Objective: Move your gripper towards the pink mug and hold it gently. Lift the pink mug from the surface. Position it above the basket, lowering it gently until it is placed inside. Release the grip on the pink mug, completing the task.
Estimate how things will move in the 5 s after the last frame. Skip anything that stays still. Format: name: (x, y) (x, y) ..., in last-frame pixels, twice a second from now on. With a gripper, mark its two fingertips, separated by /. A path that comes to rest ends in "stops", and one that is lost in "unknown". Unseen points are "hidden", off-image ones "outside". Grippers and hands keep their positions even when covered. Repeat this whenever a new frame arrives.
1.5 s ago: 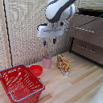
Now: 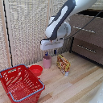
pink mug: (47, 62) (47, 62) (47, 62) (47, 62) (47, 59) (47, 52) (47, 45) (46, 35) (42, 30) (33, 38) (21, 54)
gripper: (55, 53)/(47, 55) (54, 56)/(47, 58) (54, 59)/(47, 60) (52, 61)/(49, 62) (51, 60)/(51, 60) (51, 52)/(51, 52) (51, 44)/(51, 44) (51, 35)/(50, 35) (49, 29)/(48, 29) (39, 36)/(38, 36) (27, 51)/(27, 51)

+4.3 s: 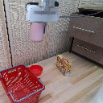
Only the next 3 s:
pink mug: (37, 32) (26, 48) (18, 64) (17, 77) (19, 82) (22, 84) (27, 87)
gripper: (43, 32)/(43, 32) (31, 44)/(31, 44) (24, 63)/(23, 63) (23, 76)/(22, 77) (25, 80)/(24, 81) (24, 77)/(22, 78) unknown

